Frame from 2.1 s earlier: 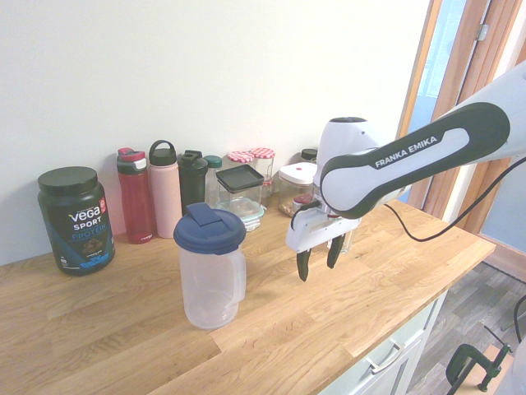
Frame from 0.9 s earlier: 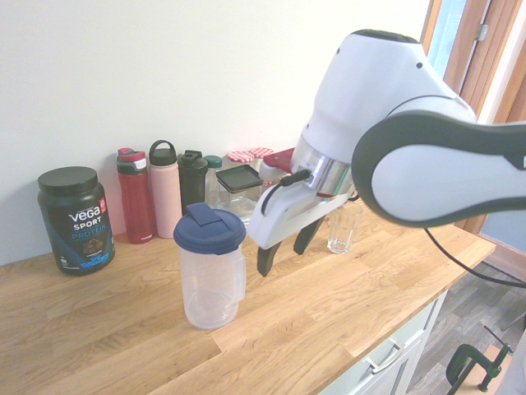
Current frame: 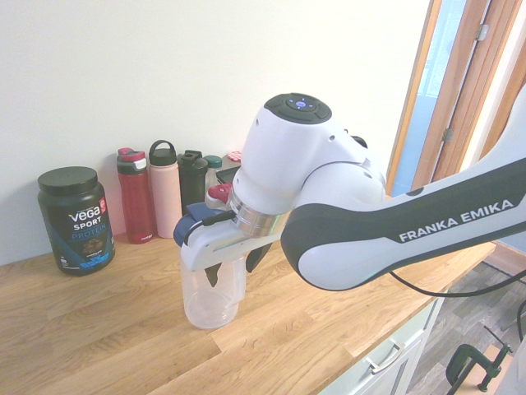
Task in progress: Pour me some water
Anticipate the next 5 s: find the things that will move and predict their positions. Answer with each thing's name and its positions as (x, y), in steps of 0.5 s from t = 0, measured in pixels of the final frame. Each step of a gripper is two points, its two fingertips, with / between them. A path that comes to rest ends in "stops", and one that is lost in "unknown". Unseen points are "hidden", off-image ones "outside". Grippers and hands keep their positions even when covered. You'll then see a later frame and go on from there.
clear pitcher with blue lid: (210, 266) (211, 263) (210, 262) (220, 247) (287, 211) (377, 206) (417, 205) (417, 196) (401, 185) (398, 173) (396, 180)
robot gripper: (213, 286)/(249, 272) (219, 282)/(244, 271) (224, 278)/(238, 271) (237, 260)/(250, 252) (313, 215)/(322, 210) (410, 205)/(411, 200) (449, 201)/(446, 196) (445, 187)/(442, 183) (423, 172)/(420, 169) (415, 157)/(411, 154) (411, 164)/(408, 161)

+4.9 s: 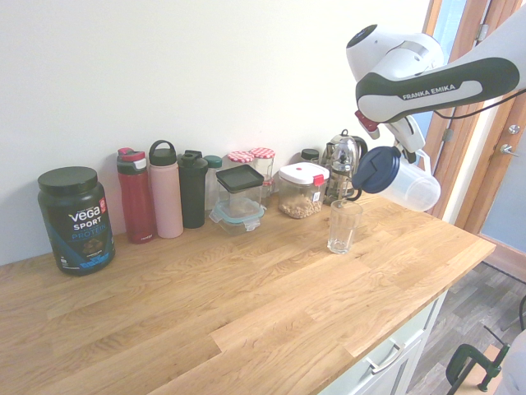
clear pitcher with blue lid: (397, 179) (394, 182) (394, 186) (392, 182) (394, 175) (398, 168) (401, 161) (397, 184) (394, 207) (344, 211) (268, 219)
robot gripper: (413, 163)/(409, 160) (409, 167)/(405, 164) (409, 172)/(406, 169) (410, 169)/(407, 165) (412, 166)/(412, 163) (413, 163)/(417, 160) (415, 160)/(422, 158) (413, 186)/(420, 184) (411, 211)/(419, 210) (363, 220)/(373, 217) (283, 230)/(296, 224)

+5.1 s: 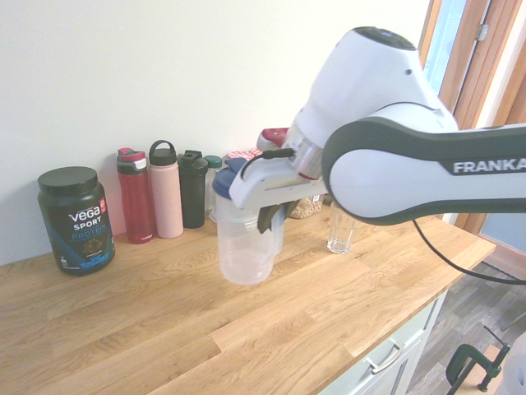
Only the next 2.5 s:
clear pitcher with blue lid: (247, 221) (210, 241) (205, 248) (203, 252) stops
robot gripper: (261, 233)/(275, 225) (223, 256)/(237, 247) (215, 262)/(229, 255) (210, 267)/(225, 261) (205, 276)/(230, 268) (251, 276)/(283, 257)

